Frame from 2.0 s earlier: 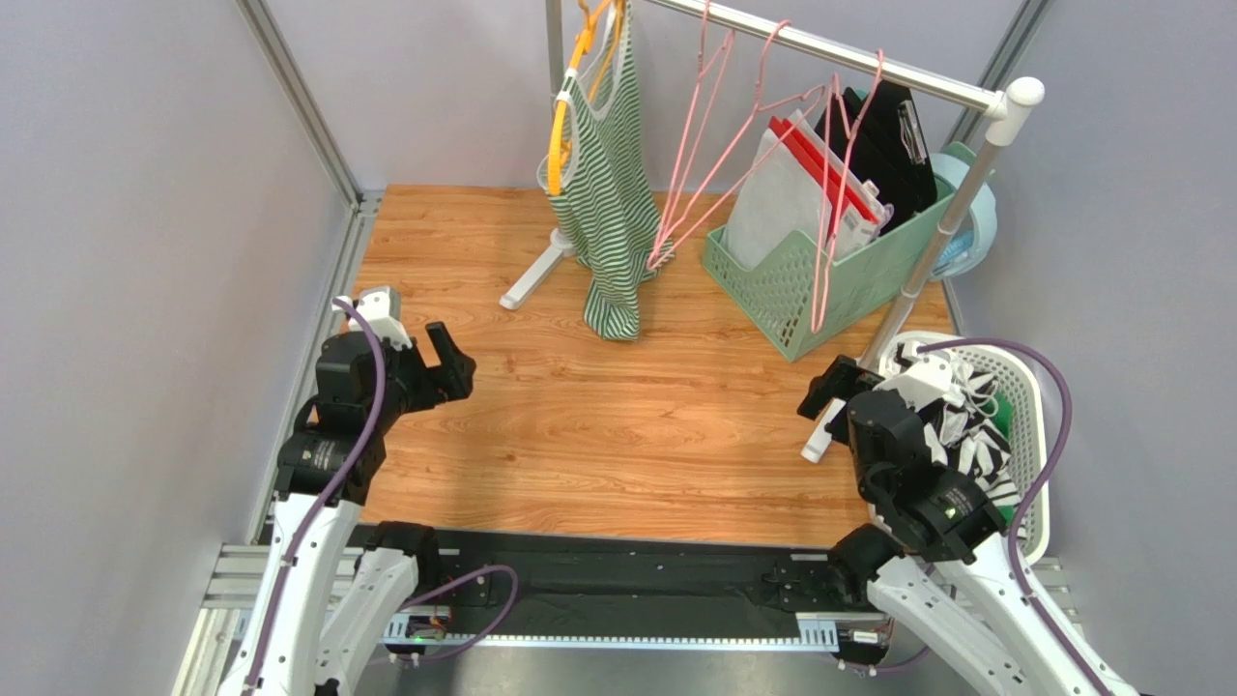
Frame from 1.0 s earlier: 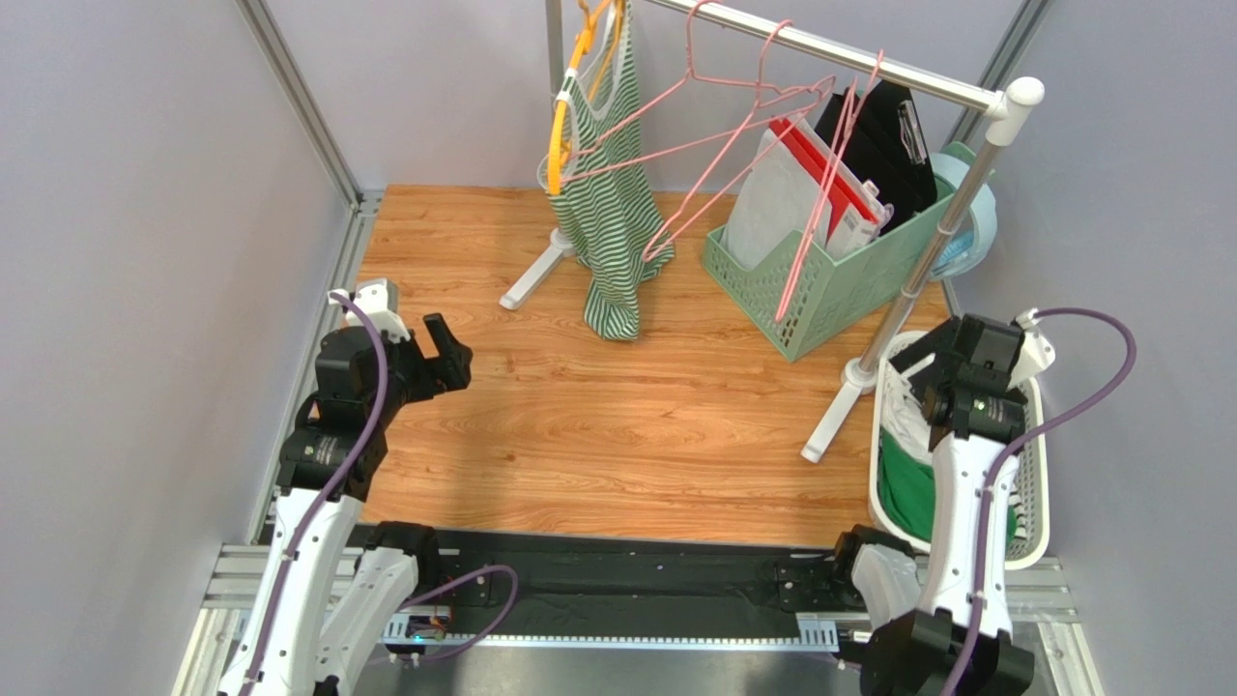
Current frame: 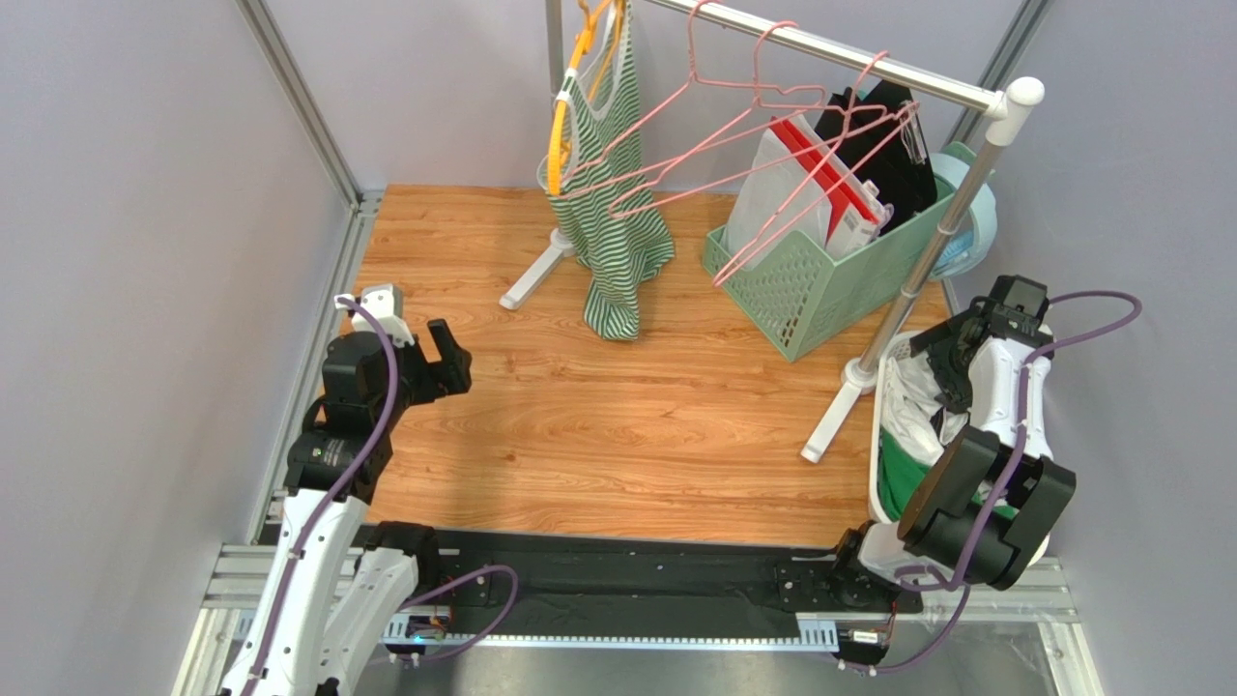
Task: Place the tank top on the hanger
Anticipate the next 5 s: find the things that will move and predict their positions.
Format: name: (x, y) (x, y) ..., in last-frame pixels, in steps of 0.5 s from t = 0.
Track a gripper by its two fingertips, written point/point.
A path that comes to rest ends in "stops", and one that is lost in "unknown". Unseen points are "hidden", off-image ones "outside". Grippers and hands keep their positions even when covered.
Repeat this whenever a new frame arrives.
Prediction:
white tank top: (924, 402) (925, 401) (944, 375) (998, 271) (924, 276) (779, 328) (670, 399) (659, 404) (653, 425) stops
pink wire hanger: (827, 176) (839, 174) (837, 166) (837, 167) (833, 171) (829, 174) (827, 176) (836, 179) (845, 188) stops
robot's left gripper: (411, 363)/(467, 354) (411, 363)/(466, 354) (411, 363)/(466, 354) (415, 360)/(470, 352) (419, 360)/(473, 354) (430, 360)/(483, 357) (430, 361)/(484, 357) (431, 366)/(486, 363) (459, 375)/(511, 379) (595, 379)/(638, 398) (647, 382)/(676, 393)
robot's right gripper: (918, 356)/(941, 395) (906, 391)/(906, 392) (996, 309)/(996, 309) (1074, 207)/(1074, 207) (1037, 190)/(1037, 190) (810, 297)/(810, 297) (686, 345)/(686, 345) (621, 376)/(662, 359) (686, 385)/(741, 376) (727, 379)/(781, 391) (734, 382)/(787, 397)

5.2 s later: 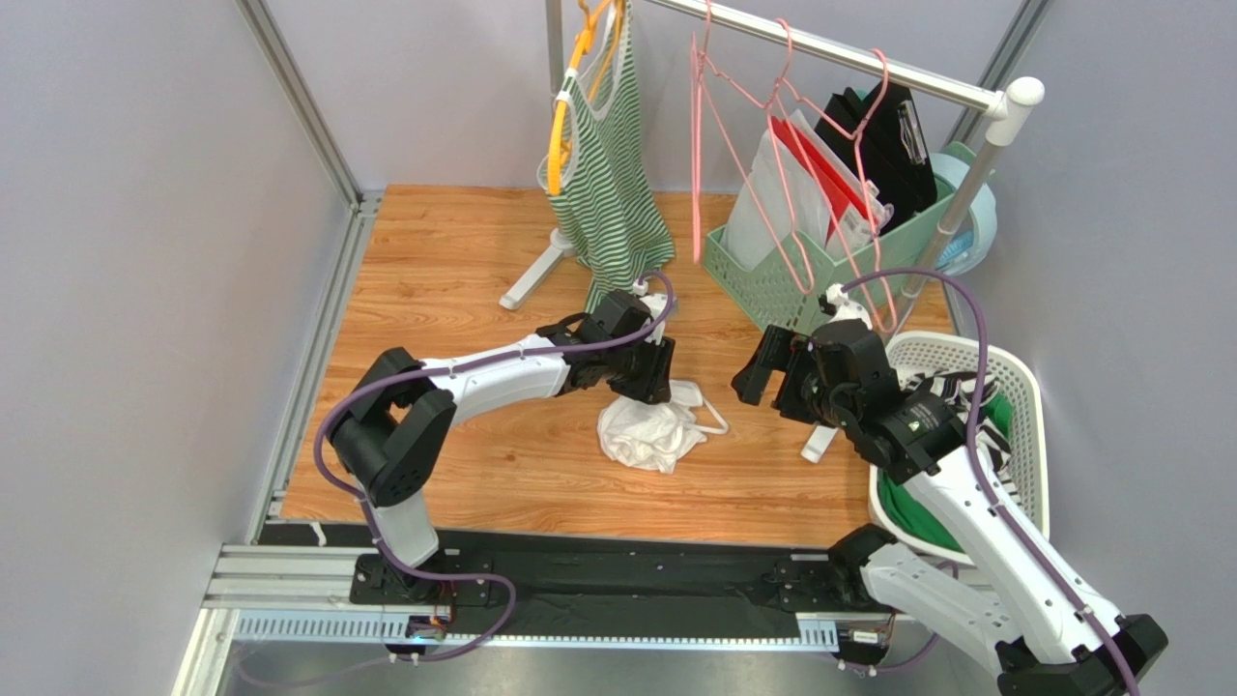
white tank top: (653, 425) (653, 425) (663, 406) (661, 397) (636, 423) stops
robot's left gripper: (652, 389)/(670, 396) (647, 402)/(666, 409) (652, 401)/(652, 401) (612, 385)/(612, 385) (527, 417)/(576, 419) (489, 373)/(537, 368) (480, 384)/(529, 379) stops
robot's right gripper: (735, 382)/(788, 396) (736, 381)/(788, 396) (737, 382)/(790, 397) (735, 383)/(787, 398) (734, 393)/(787, 404) (698, 450)/(744, 436) (687, 310)/(747, 288) (783, 184)/(856, 189) (785, 206)/(855, 211) (835, 207)/(844, 208) (869, 182)/(869, 182)

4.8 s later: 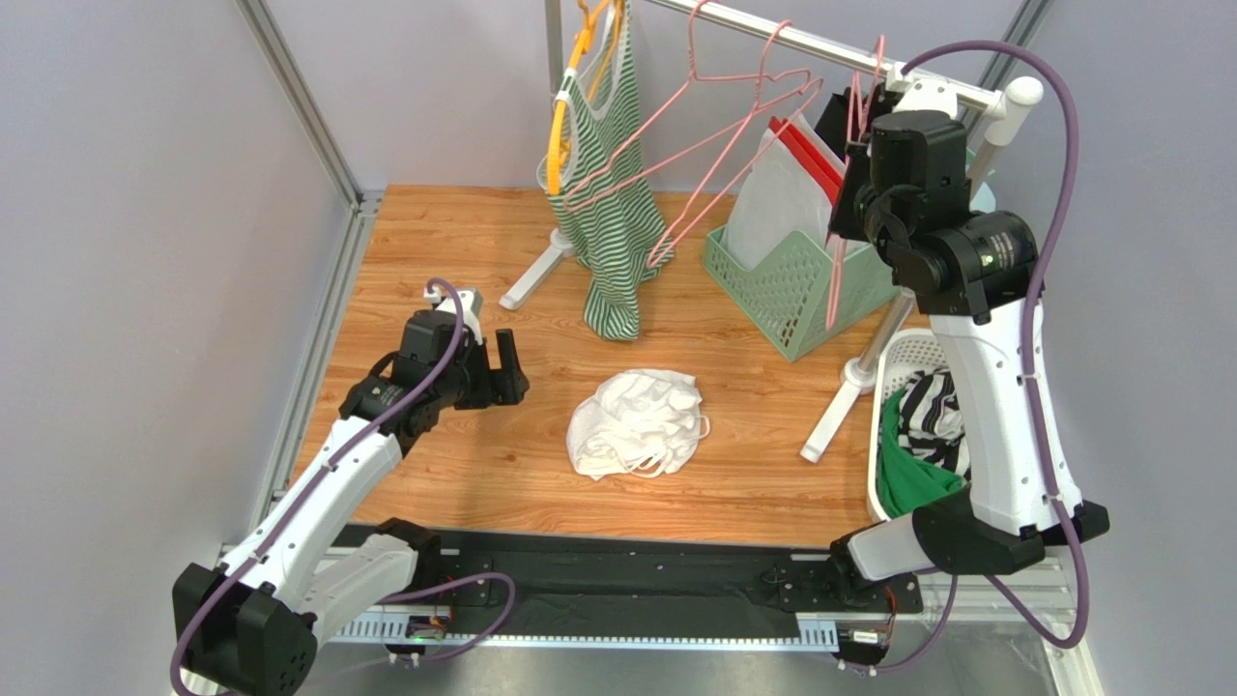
white tank top: (636, 423) (636, 423) (636, 423) (636, 423) (636, 423) (636, 423) (625, 396) stops
pink wire hanger: (852, 188) (883, 188) (864, 269) (813, 350) (795, 400) (789, 410) (763, 426) (736, 416) (730, 413) (729, 412) (727, 403)
robot's left gripper: (476, 386)/(525, 382) (474, 391)/(523, 387) (478, 393)/(525, 390) (530, 416)/(573, 430) (562, 442)/(602, 447) (591, 442)/(591, 442) (559, 351)/(602, 356) (555, 410)/(589, 404) (574, 426)/(596, 416) (582, 419)/(591, 415) (577, 419)/(577, 419)
robot's right gripper: (853, 200)/(853, 200) (881, 205)/(881, 205) (871, 294)/(871, 294) (820, 367)/(820, 367) (803, 414)/(803, 414) (795, 425)/(795, 425) (768, 444)/(768, 444) (744, 431)/(744, 431) (737, 425)/(737, 425) stops

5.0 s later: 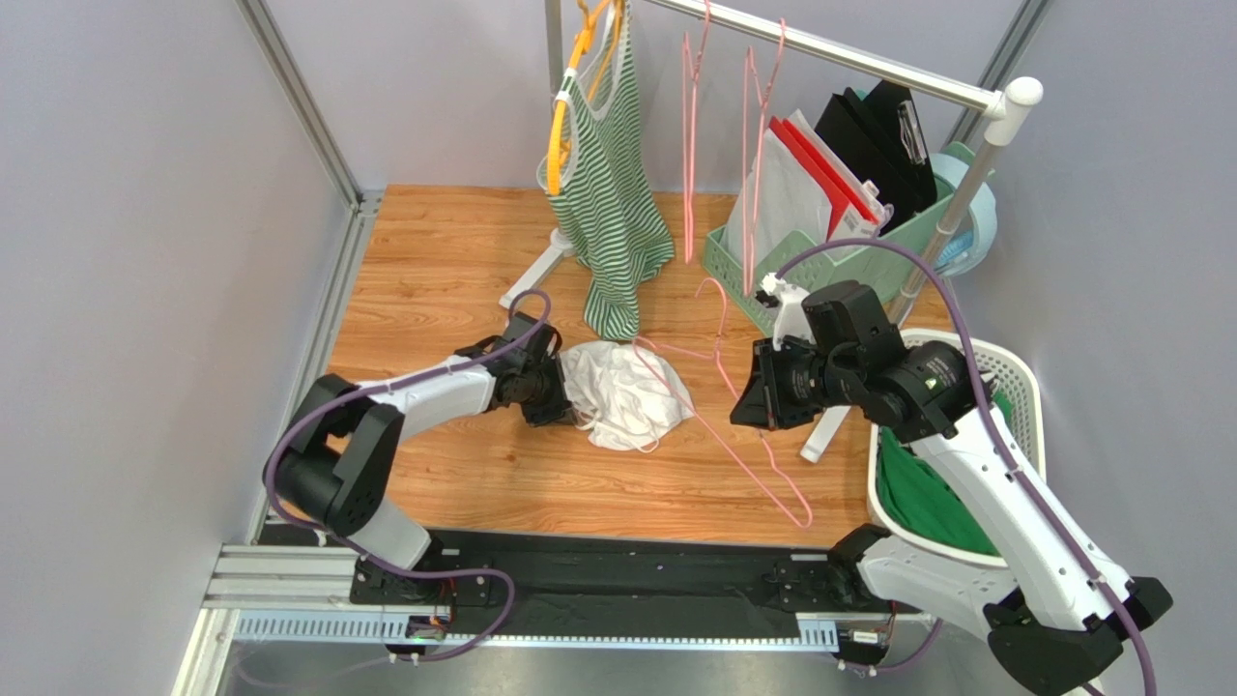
white tank top: (624, 394) (621, 394) (616, 394) (614, 394) (613, 394) (613, 394) (615, 390) (618, 385) (616, 391) (607, 404) (596, 410)
pink wire hanger: (727, 402) (683, 429) (649, 413) (641, 411) (647, 413) (646, 406) (636, 377) (649, 352) (636, 369) (624, 379) (617, 387)
robot's left gripper: (575, 419)/(575, 419) (528, 409)/(528, 409) (514, 395)/(514, 395) (508, 384)/(508, 384) (512, 363)/(512, 363) (519, 353)/(519, 353) (540, 337)/(540, 337) (521, 310)/(558, 321) (520, 299)/(554, 336) (565, 316)/(586, 358) (577, 340)/(589, 368)
robot's right gripper: (737, 418)/(737, 418) (701, 447)/(701, 447) (666, 428)/(666, 428) (655, 426)/(655, 426) (670, 432)/(670, 432) (671, 425)/(671, 425) (654, 393)/(654, 393) (663, 371)/(663, 371) (656, 386)/(656, 386) (645, 399)/(645, 399) (640, 406)/(640, 406)

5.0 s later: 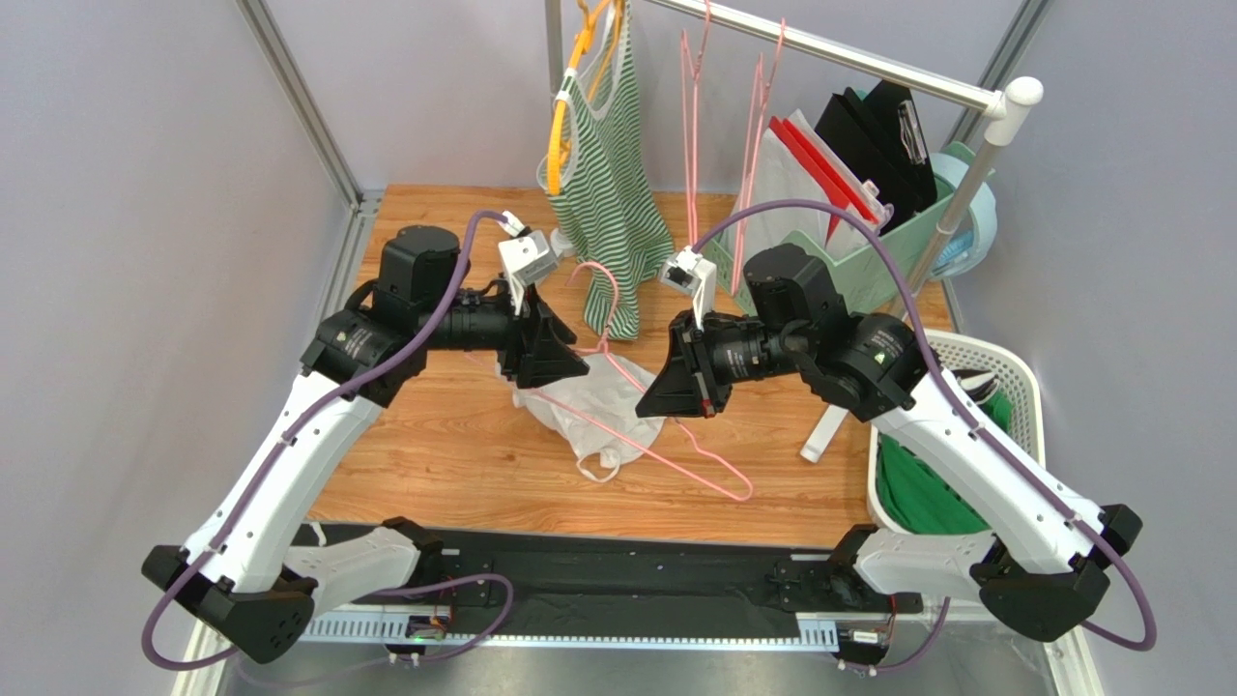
white tank top: (595, 410) (550, 451) (545, 461) (541, 468) (541, 470) (541, 470) (541, 470) (541, 470) (541, 470) (542, 470) (554, 466)
pink wire hanger: (617, 387) (595, 403) (577, 398) (537, 398) (518, 394) (514, 385) (504, 379) (504, 381) (504, 381) (509, 382) (531, 387)
robot's left gripper: (577, 340)/(589, 368) (581, 377)/(581, 377) (562, 378)/(562, 378) (525, 374)/(525, 374) (520, 372)/(520, 372) (517, 362)/(517, 362) (499, 357)/(499, 357) (501, 360)/(501, 360) (503, 361)/(503, 361) (502, 361)/(502, 361) (516, 372)/(516, 372)
robot's right gripper: (640, 406)/(640, 406) (641, 392)/(641, 392) (627, 381)/(656, 355) (631, 360)/(674, 335) (600, 505)/(632, 475) (593, 538)/(614, 510) (582, 532)/(600, 504) (577, 530)/(592, 507) (583, 525)/(591, 514) (600, 522)/(600, 522) (651, 451)/(651, 451)

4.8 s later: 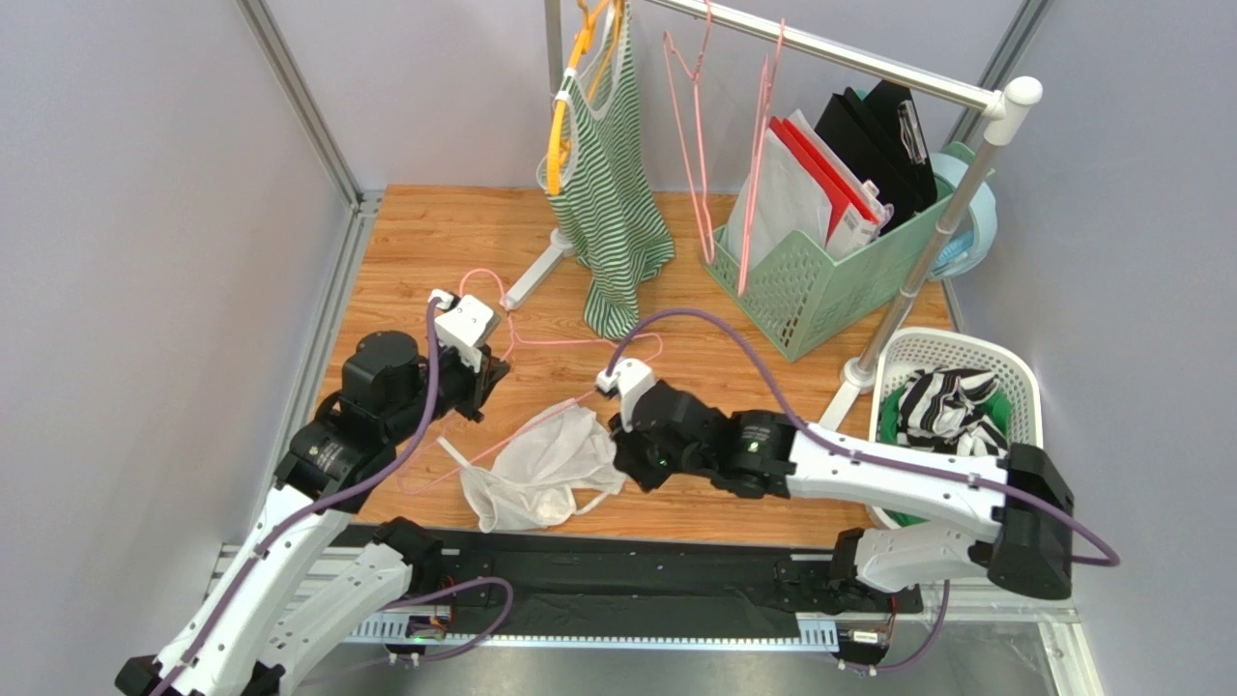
white tank top: (543, 470) (566, 462) (580, 458) (587, 456) (589, 454) (590, 454) (587, 456) (581, 461) (580, 464) stops
pink wire hanger: (516, 383) (549, 392) (557, 402) (562, 404) (568, 406) (568, 408) (568, 410) (568, 412) (570, 422) (573, 445) (573, 447)
robot's left gripper: (508, 364)/(508, 364) (526, 380)/(526, 380) (533, 387)/(533, 387) (537, 390)/(537, 390) (539, 391)/(539, 391) (542, 393)/(542, 393) (544, 394)/(544, 394) (543, 394)/(543, 394) (548, 401)/(548, 401) (563, 428)/(563, 428) (560, 428)/(560, 428)
robot's right gripper: (618, 465)/(618, 465) (693, 438)/(693, 438) (735, 419)/(735, 419) (747, 398)/(747, 398) (745, 386)/(745, 386) (728, 382)/(728, 382) (693, 376)/(693, 376) (668, 386)/(670, 385) (651, 411)/(686, 377) (651, 475)/(663, 430) (661, 490)/(669, 456)

